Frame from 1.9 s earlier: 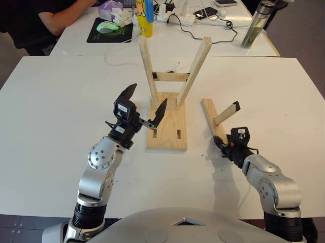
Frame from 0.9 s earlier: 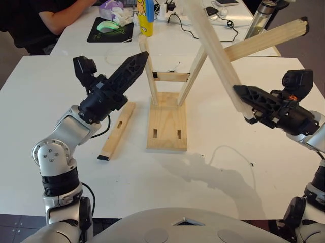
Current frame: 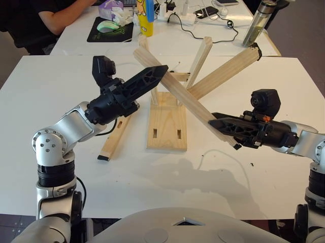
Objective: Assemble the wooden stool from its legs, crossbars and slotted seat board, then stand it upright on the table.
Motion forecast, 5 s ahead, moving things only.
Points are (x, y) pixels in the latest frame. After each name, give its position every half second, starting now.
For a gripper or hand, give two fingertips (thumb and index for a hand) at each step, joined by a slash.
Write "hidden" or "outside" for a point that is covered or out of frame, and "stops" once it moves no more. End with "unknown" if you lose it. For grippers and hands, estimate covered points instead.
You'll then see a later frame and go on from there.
slotted wooden seat board with two braced legs: (169, 102) (169, 102) (169, 102) (169, 102) (168, 98) (168, 93) stops
wooden stool leg: (185, 97) (185, 99) (156, 85) (126, 71) (122, 76) (130, 79) (144, 85) (152, 98) (150, 100) (152, 102) (154, 104)
wooden crossbar with black ends: (224, 72) (224, 73) (191, 66) (158, 59) (152, 69) (158, 74) (172, 80) (178, 95) (176, 98) (177, 100) (178, 102)
left gripper: (159, 68)/(168, 66) (161, 76)/(171, 76) (135, 64)/(145, 65) (109, 51)/(118, 53) (109, 56)/(119, 64) (121, 61)/(131, 72) (137, 69)/(148, 80) (147, 84)/(157, 95) (144, 88)/(154, 100) (145, 88)/(155, 102) (146, 89)/(157, 105)
right gripper: (208, 122)/(212, 113) (209, 124)/(212, 115) (202, 136)/(208, 123) (196, 148)/(204, 132) (186, 148)/(197, 131) (190, 130)/(204, 119) (182, 114)/(191, 112) (180, 119)/(183, 120) (177, 120)/(180, 121) (175, 121)/(179, 122) (173, 121)/(177, 123)

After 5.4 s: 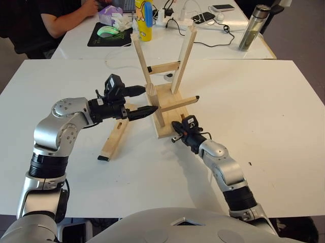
wooden crossbar with black ends: (179, 104) (180, 104) (180, 104) (179, 104) (179, 104) (178, 105) (175, 110) stops
left gripper: (146, 89)/(158, 107) (151, 42)/(163, 56) (156, 7)/(168, 16) (164, 17)/(174, 24) (172, 27)/(179, 31) (180, 40)/(185, 43) (178, 50)/(183, 52) (133, 12)/(140, 12) (118, 62)/(125, 67) (126, 86)/(137, 96) (132, 98)/(144, 110)
right gripper: (172, 121)/(176, 124) (171, 120)/(175, 122) (171, 118)/(175, 121) (170, 119)/(174, 121) (169, 119)/(173, 122) (169, 120)/(173, 123) (169, 121)/(173, 123) (168, 121)/(172, 123) (172, 122)/(176, 123) (188, 123)/(191, 115) (193, 122)/(195, 111)
person's hand: (95, 4)/(99, 8) outside outside outside outside (84, 2)/(88, 1) (85, 3)/(88, 1) outside (82, 2)/(86, 0) outside outside

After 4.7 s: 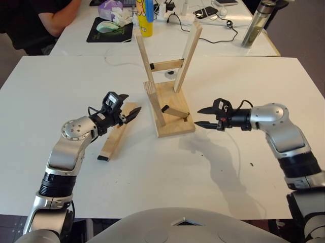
wooden crossbar with black ends: (176, 112) (176, 112) (176, 112) (176, 112) (176, 112) (178, 112) (179, 111) (179, 105) (178, 105) (177, 105) (176, 104)
left gripper: (129, 95)/(142, 107) (134, 100)/(146, 112) (138, 103)/(149, 115) (140, 103)/(151, 116) (143, 103)/(153, 116) (143, 104)/(153, 116) (143, 104)/(154, 116) (142, 105)/(155, 115) (140, 105)/(153, 114) (139, 104)/(152, 114) (136, 103)/(149, 113)
right gripper: (194, 123)/(197, 112) (193, 122)/(194, 111) (189, 120)/(190, 109) (187, 119)/(188, 109) (187, 118)/(188, 111) (189, 118)/(190, 113) (193, 114)/(194, 110) (195, 106)/(196, 102) (195, 105)/(196, 101) (192, 105)/(193, 100) (195, 104)/(196, 100)

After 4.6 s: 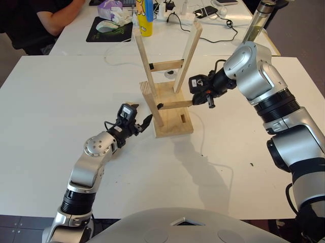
wooden stool leg: (152, 104) (148, 103) (144, 103) (148, 103) stops
wooden crossbar with black ends: (176, 105) (175, 104) (175, 103) (177, 107) (184, 127) stops
left gripper: (139, 104)/(152, 114) (135, 102)/(148, 113) (132, 101)/(144, 111) (135, 101)/(147, 112) (140, 100)/(151, 112) (139, 102)/(150, 113) (139, 102)/(149, 113) (138, 102)/(149, 113) (138, 101)/(149, 113) (139, 100)/(149, 112) (139, 98)/(149, 111)
right gripper: (192, 105)/(193, 100) (196, 104)/(197, 100) (200, 104)/(200, 100) (200, 109)/(201, 106) (200, 130)/(199, 126) (203, 129)/(205, 121) (203, 132)/(207, 123) (201, 136)/(208, 126) (200, 138)/(208, 129) (199, 136)/(206, 126) (197, 133)/(204, 124)

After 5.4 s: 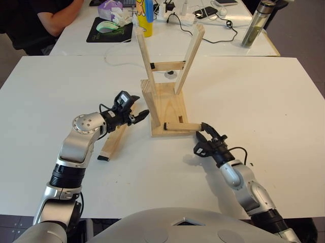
wooden stool leg: (151, 103) (150, 103) (149, 103) (149, 103) (149, 103) (149, 103) (149, 104) (147, 108) (145, 112) stops
wooden crossbar with black ends: (184, 127) (183, 117) (182, 107) (182, 103) (181, 106) (179, 107) (176, 106) (174, 109) (172, 112) (196, 76) (196, 71)
left gripper: (140, 97)/(149, 110) (138, 98)/(148, 110) (137, 99)/(148, 111) (136, 100)/(148, 111) (137, 100)/(148, 111) (137, 100)/(148, 111) (137, 100)/(148, 111) (137, 100)/(148, 111) (137, 100)/(148, 111) (116, 75)/(134, 84) (158, 15)/(176, 56)
right gripper: (197, 131)/(202, 123) (197, 121)/(200, 113) (197, 111)/(199, 104) (197, 106)/(198, 100) (197, 108)/(197, 101) (195, 108)/(195, 102) (192, 108)/(191, 101) (190, 109)/(189, 103) (188, 111)/(187, 104) (210, 86)/(212, 78) (210, 86)/(214, 76)

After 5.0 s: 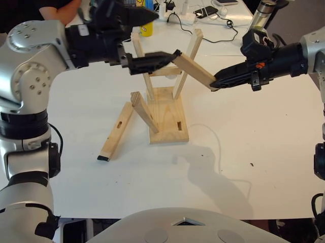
wooden crossbar with black ends: (196, 71) (184, 78) (184, 78) (183, 75) (176, 56) (183, 37) (194, 35) (199, 44) (199, 49) (201, 68) (204, 90)
left gripper: (158, 15)/(176, 56) (180, 62)/(181, 100) (183, 67)/(184, 90) (180, 64)/(183, 79) (165, 45)/(172, 56) (165, 29)/(175, 36) (173, 28)/(183, 33) (179, 34)/(190, 42) (181, 37)/(192, 47) (172, 75)/(180, 84) (161, 121)/(165, 130)
right gripper: (210, 86)/(214, 76) (203, 89)/(205, 79) (202, 89)/(205, 79) (210, 80)/(212, 70) (249, 37)/(248, 28) (249, 26)/(251, 21) (234, 36)/(241, 33) (223, 44)/(233, 40) (215, 48)/(225, 43) (212, 67)/(221, 62) (211, 90)/(220, 85)

